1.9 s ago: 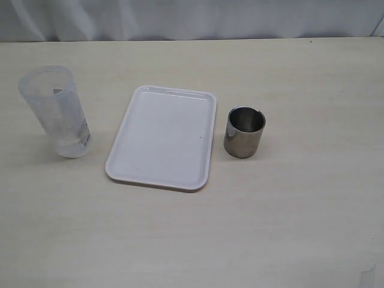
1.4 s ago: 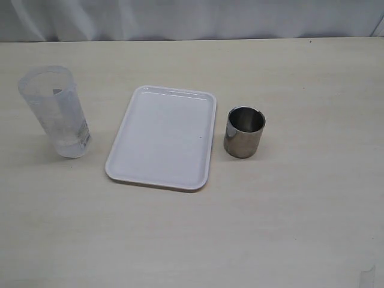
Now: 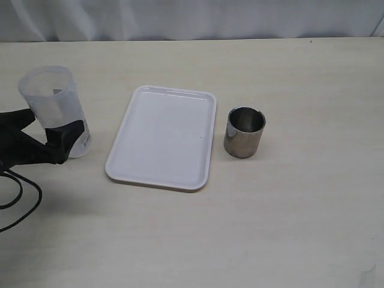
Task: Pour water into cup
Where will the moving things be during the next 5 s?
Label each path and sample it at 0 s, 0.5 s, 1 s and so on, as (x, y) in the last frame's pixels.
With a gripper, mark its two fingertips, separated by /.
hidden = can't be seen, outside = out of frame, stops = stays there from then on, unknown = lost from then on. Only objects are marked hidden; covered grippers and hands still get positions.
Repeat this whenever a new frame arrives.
robot's left gripper: (36, 112)/(83, 124) (44, 101)/(88, 112) (45, 96)/(89, 107) (44, 93)/(89, 105) (50, 98)/(93, 109) (60, 100)/(89, 109) (61, 97)/(90, 109) stops
robot's right gripper: outside outside outside outside outside outside outside (272, 121)/(315, 94) (242, 138)/(272, 112) (232, 146)/(258, 121) (223, 139)/(247, 116)

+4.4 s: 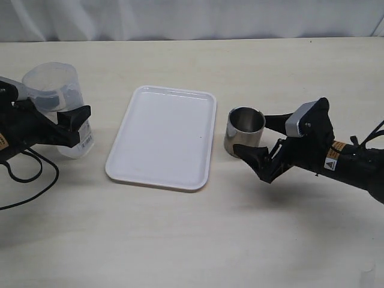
clear plastic measuring cup: (61, 110) (61, 110) (61, 110) (61, 110) (65, 98) (74, 60) (104, 57) (108, 59) (112, 61) (113, 64) (115, 66)
stainless steel cup: (244, 132) (245, 131) (247, 129) (247, 125) (226, 99) (168, 110) (160, 115) (142, 115) (144, 109) (144, 109) (143, 112)
robot's left gripper: (61, 97)/(90, 109) (61, 97)/(90, 109) (61, 97)/(90, 109) (61, 97)/(90, 109) (65, 84)/(93, 95) (76, 51)/(103, 65) (107, 47)/(131, 69) (108, 49)/(130, 76) (109, 47)/(129, 79) (112, 45)/(126, 80) (113, 44)/(125, 81)
robot's right gripper: (234, 146)/(260, 121) (225, 138)/(250, 115) (222, 137)/(243, 115) (222, 133)/(240, 114) (199, 114)/(214, 92) (148, 129)/(157, 104) (145, 130)/(153, 106) (126, 129)/(136, 104) (126, 127)/(137, 101) (126, 127)/(137, 101) (126, 131)/(136, 105)

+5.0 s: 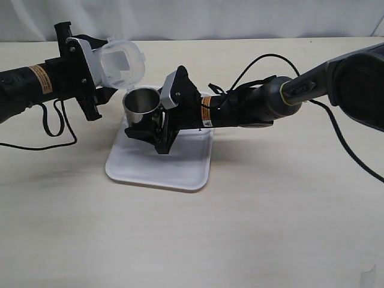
clear plastic measuring cup: (115, 66) (115, 68) (116, 69) (116, 69) (116, 68) (116, 67) (116, 65) (115, 62) (115, 59) (114, 57) (114, 56)
robot's left gripper: (113, 44)/(125, 81) (115, 44)/(123, 81) (116, 44)/(122, 81) (116, 43)/(121, 79) (116, 42)/(120, 78) (118, 42)/(120, 77) (119, 39)/(119, 73) (120, 36)/(119, 69) (120, 33)/(119, 66) (120, 31)/(118, 64) (119, 31)/(118, 63)
robot's right gripper: (126, 131)/(136, 105) (125, 135)/(134, 108) (124, 136)/(132, 108) (124, 137)/(132, 109) (125, 138)/(132, 111) stops

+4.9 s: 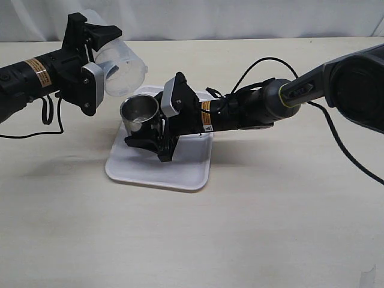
clear plastic measuring cup: (114, 56) (114, 55) (114, 55) (113, 54) (112, 53) (104, 41) (78, 30) (70, 52) stops
stainless steel cup: (142, 119) (142, 119) (142, 118) (142, 117) (143, 116) (145, 115) (152, 110) stops
robot's left gripper: (119, 31)/(118, 63) (119, 31)/(118, 63) (120, 29)/(118, 61) (120, 28)/(119, 60) (118, 26)/(120, 61) (92, 13)/(115, 48) (75, 17)/(107, 30) (65, 43)/(94, 49) (65, 42)/(95, 48) (61, 38)/(98, 46) (64, 38)/(105, 49)
robot's right gripper: (125, 140)/(132, 112) (125, 140)/(132, 112) (125, 140)/(132, 112) (125, 138)/(133, 110) (126, 136)/(134, 109) (128, 134)/(137, 107) (135, 129)/(144, 102) stops

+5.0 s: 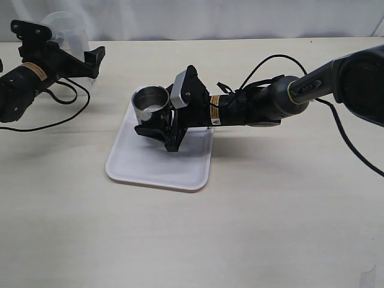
stainless steel cup: (152, 110) (152, 110) (152, 110) (166, 100) (174, 95) (177, 94) (189, 92) (189, 94) (188, 101) stops
robot's left gripper: (65, 37)/(105, 49) (65, 39)/(105, 51) (51, 45)/(93, 56) (48, 48)/(91, 58) (36, 38)/(83, 50) (19, 16)/(71, 31) stops
robot's right gripper: (135, 129)/(144, 102) (135, 129)/(144, 102) (135, 129)/(144, 102) (144, 122)/(154, 96) (156, 111)/(167, 88) (159, 111)/(171, 87) (173, 103)/(186, 82) (169, 107)/(183, 87) (169, 110)/(182, 91) stops

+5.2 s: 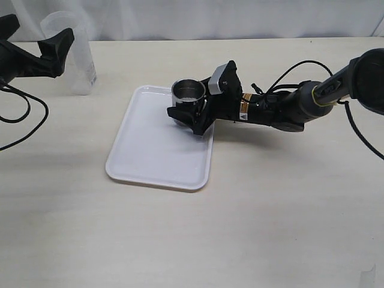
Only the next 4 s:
robot's left gripper: (19, 18)/(71, 32) (19, 18)/(71, 32) (19, 18)/(71, 32) (19, 18)/(71, 32) (19, 18)/(71, 32) (25, 17)/(76, 34) (23, 8)/(75, 29) outside outside
robot's right gripper: (167, 111)/(181, 90) (167, 111)/(181, 90) (168, 109)/(182, 87) (165, 110)/(184, 81) (168, 78)/(188, 48) (207, 37)/(219, 9) (219, 33)/outside (233, 10)/outside outside

